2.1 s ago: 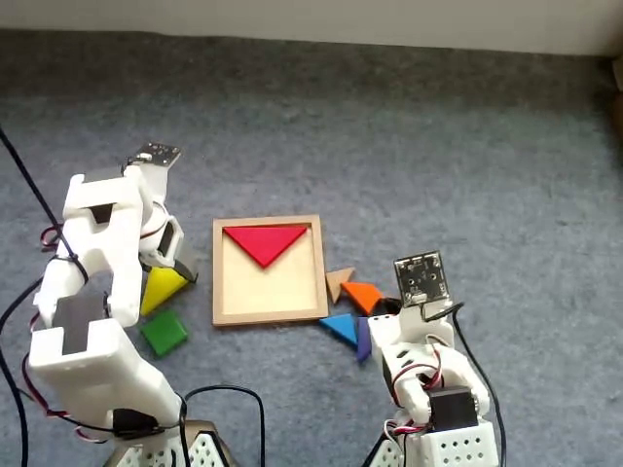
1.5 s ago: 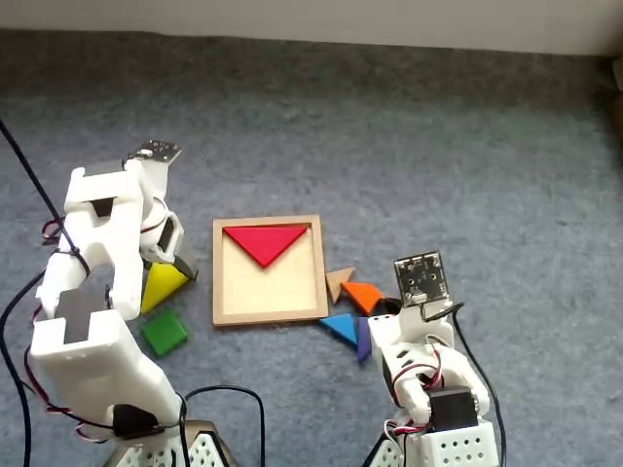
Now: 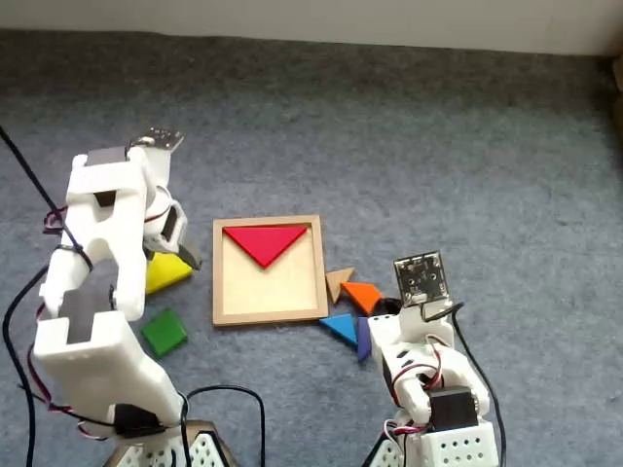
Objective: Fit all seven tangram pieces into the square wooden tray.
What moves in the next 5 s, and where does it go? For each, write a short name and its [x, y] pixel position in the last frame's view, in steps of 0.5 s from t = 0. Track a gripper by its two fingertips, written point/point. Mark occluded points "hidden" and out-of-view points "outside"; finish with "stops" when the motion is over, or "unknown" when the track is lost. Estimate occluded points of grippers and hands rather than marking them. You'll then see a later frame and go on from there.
large yellow triangle: [161, 270] [159, 271] [158, 272] [158, 275] [169, 274] [187, 268] [204, 263] [220, 257] [232, 261] [241, 270] [249, 279]
left gripper: [150, 259]/[198, 269] [142, 256]/[190, 266] [134, 254]/[183, 264] [134, 261]/[180, 270] [153, 269]/[195, 277] [173, 268]/[212, 275] [188, 265]/[225, 268] [204, 261]/[238, 262] [216, 266]/[250, 264] [225, 277]/[261, 272] [234, 287]/[272, 279]

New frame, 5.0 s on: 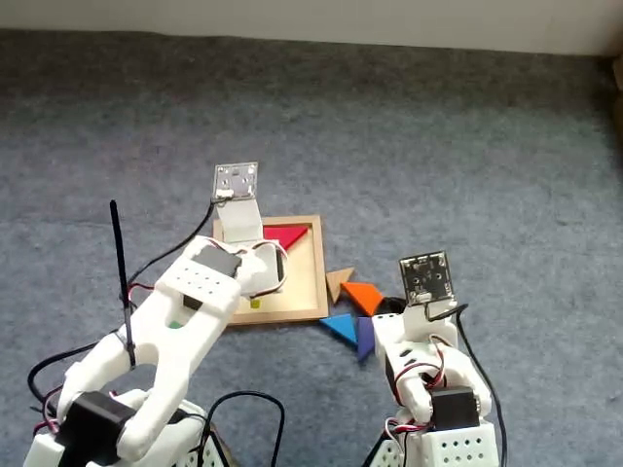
large yellow triangle: [249, 279] [251, 281] [252, 283] [252, 283] [249, 280] [237, 268] stops
green square: [164, 333] [164, 333] [164, 333] [164, 333] [164, 333] [164, 333] [164, 333] [164, 333] [164, 334] [162, 333] [170, 310]
left gripper: [234, 287]/[272, 279] [232, 286]/[270, 276] [221, 282]/[259, 269] [225, 292]/[261, 279] [247, 297]/[281, 290] [241, 282]/[273, 275] [221, 271]/[259, 261] [164, 292]/[207, 281] [150, 330]/[199, 317] [141, 348]/[190, 338] [150, 315]/[189, 307]

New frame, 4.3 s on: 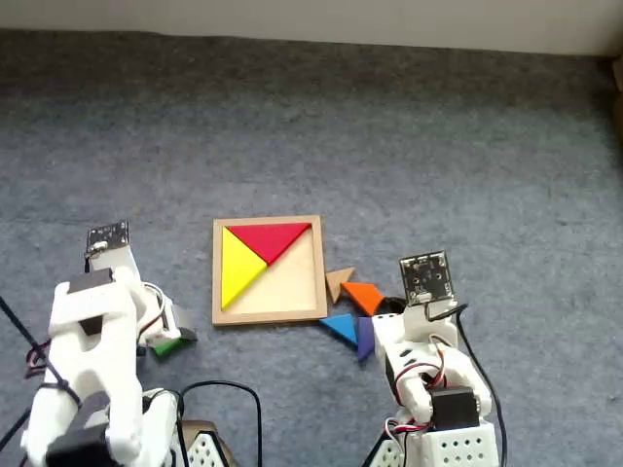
green square: [165, 335] [163, 324] [180, 288] stops
left gripper: [141, 352]/[195, 339] [144, 335]/[186, 327] [161, 285]/[194, 278] [156, 295]/[199, 278] [155, 306]/[202, 281] [160, 313]/[204, 286] [162, 311]/[206, 289] [163, 303]/[209, 282] [165, 296]/[214, 278] [161, 304]/[210, 289] [157, 302]/[203, 289]

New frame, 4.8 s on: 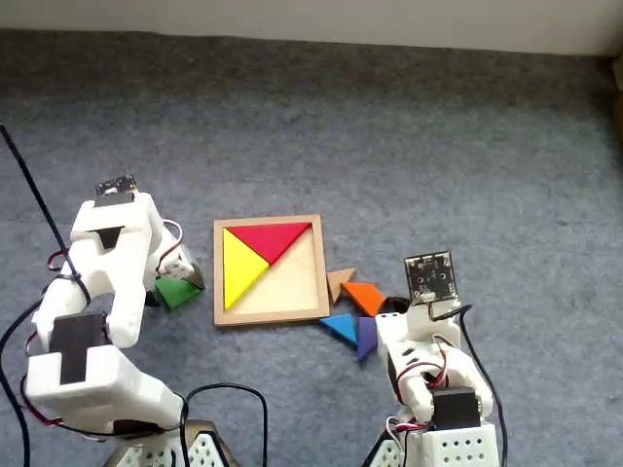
green square: [177, 288] [179, 287] [186, 286] [217, 273] [241, 252] [249, 228] [257, 205] [259, 202] [257, 203] [261, 203] [278, 200]
left gripper: [155, 304]/[203, 289] [160, 299]/[203, 288] [167, 296]/[209, 287] [200, 284]/[238, 277] [224, 262]/[259, 256] [231, 236]/[267, 234] [239, 210]/[274, 212] [240, 208]/[280, 210] [234, 210]/[275, 212] [243, 207]/[279, 213] [260, 202]/[297, 213]

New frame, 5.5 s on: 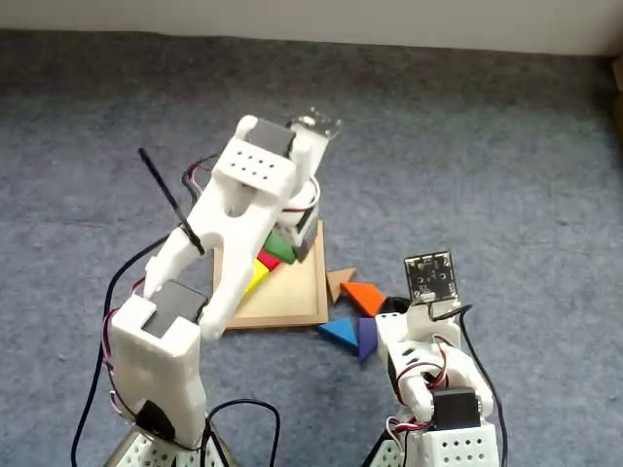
green square: [281, 244] [280, 283] stops
left gripper: [264, 245]/[301, 261] [261, 275]/[296, 296] [259, 270]/[292, 287] [262, 263]/[300, 280] [246, 260]/[295, 273] [156, 273]/[212, 266] [110, 288]/[173, 273] [112, 294]/[175, 279] [113, 297]/[176, 283] stops
right gripper: [386, 301]/[395, 298] [386, 301]/[395, 298] [386, 301]/[395, 298] [403, 291]/[411, 289] [424, 281]/[433, 280] [413, 300]/[422, 297] [375, 315]/[386, 307] [348, 336]/[366, 318] [333, 342]/[354, 318] [333, 342]/[353, 319] [333, 338]/[349, 318]

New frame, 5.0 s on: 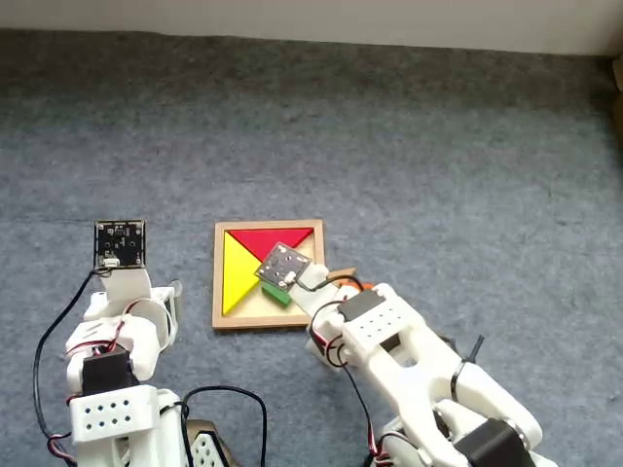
green square: [283, 286] [283, 286] hidden hidden hidden hidden hidden [269, 293] stops
small blue triangle: hidden [306, 303] hidden hidden hidden hidden [248, 307] stops
right gripper: [333, 338]/[349, 318] [306, 316]/[322, 297] [279, 312]/[294, 292] [251, 312]/[266, 292] [257, 307]/[271, 288] [263, 303]/[277, 284] [258, 304]/[271, 286] [287, 299]/[301, 282] [339, 304]/[358, 286] [364, 309]/[385, 288] [374, 308]/[394, 287]

